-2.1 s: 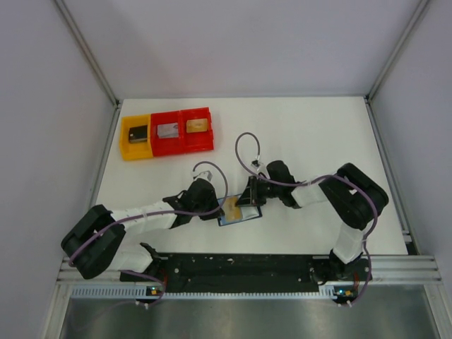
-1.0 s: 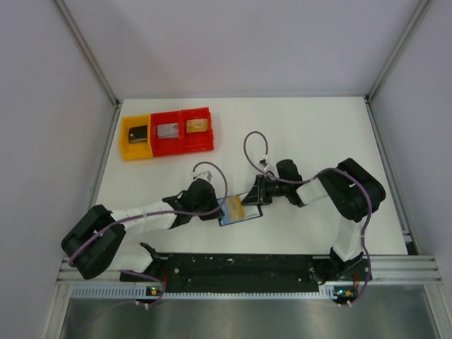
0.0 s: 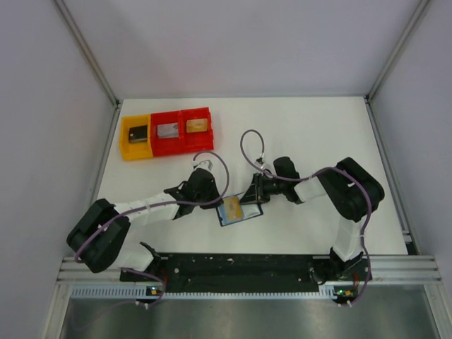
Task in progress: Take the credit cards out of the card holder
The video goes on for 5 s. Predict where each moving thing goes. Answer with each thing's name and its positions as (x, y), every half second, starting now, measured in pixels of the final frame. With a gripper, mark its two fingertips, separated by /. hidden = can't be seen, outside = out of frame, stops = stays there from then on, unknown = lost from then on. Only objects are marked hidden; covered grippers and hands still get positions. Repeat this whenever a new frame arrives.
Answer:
gold credit card: (234, 208) (234, 208) (234, 208) (234, 208) (234, 208) (237, 207) (240, 207) (240, 206) (241, 205) (245, 197) (249, 184)
robot's left gripper: (223, 201)/(223, 201) (224, 201)/(224, 201) (225, 202)/(225, 202) (224, 202)/(224, 202) (224, 202)/(224, 202) (224, 202)/(224, 202) (224, 202)/(224, 202) (222, 202)/(222, 202) (222, 203)/(222, 203) (220, 200)/(221, 199) (222, 192)/(234, 189)
robot's right gripper: (239, 203)/(240, 203) (239, 203)/(240, 203) (238, 202)/(239, 202) (238, 202)/(239, 202) (237, 203)/(238, 203) (235, 202)/(235, 202) (242, 202)/(242, 202) (243, 200)/(244, 201) (241, 199)/(241, 199) (251, 193)/(251, 193) (254, 179)/(254, 179)

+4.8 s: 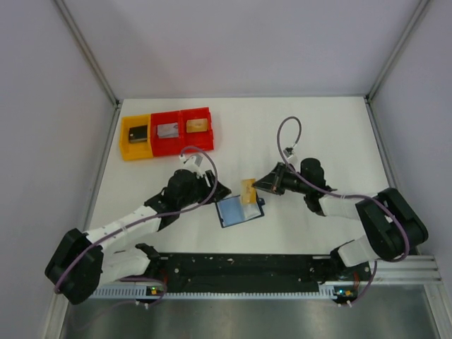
gold credit card: (249, 191) (246, 178) (243, 178) (244, 187) (247, 199) (247, 202) (244, 188) (239, 170) (228, 162) (217, 154) (203, 142)
robot's left gripper: (220, 193)/(230, 191) (233, 187)/(241, 186) (239, 186)/(239, 186) (240, 191)/(240, 191) (237, 203)/(237, 203) (234, 208)/(234, 208) (220, 178)/(232, 188) (226, 171)/(232, 171) (236, 170)/(237, 170) (229, 166)/(229, 166) (196, 147)/(196, 147)
robot's right gripper: (253, 184)/(253, 184) (252, 170)/(252, 170) (250, 172)/(250, 172) (256, 175)/(260, 163) (253, 196)/(253, 188) (249, 199)/(249, 199) (253, 177)/(253, 177) (250, 168)/(250, 168) (251, 165)/(251, 165) (254, 166)/(254, 171) (272, 169)/(285, 172)

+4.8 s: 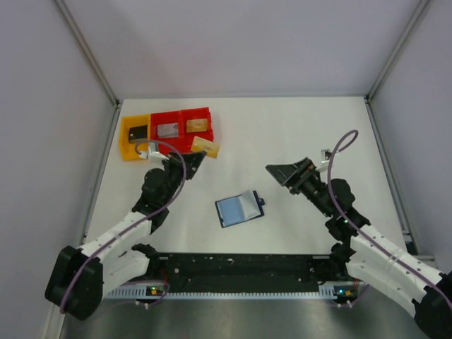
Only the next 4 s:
gold credit card: (205, 147) (201, 131) (196, 115) (197, 122) stops
robot's left gripper: (204, 152)/(204, 152) (198, 125)/(198, 125) (196, 114)/(196, 114) (197, 118)/(197, 118) (195, 125)/(199, 115) (181, 129)/(192, 113) (125, 169)/(148, 158) (112, 197)/(135, 185) (111, 197)/(135, 184)
robot's right gripper: (268, 166)/(275, 171) (277, 175)/(296, 176) (282, 179)/(304, 176) (282, 180)/(304, 177) (282, 178)/(304, 176) (292, 174)/(316, 173) (319, 173)/(346, 176) (337, 173)/(367, 179) (343, 173)/(373, 180)

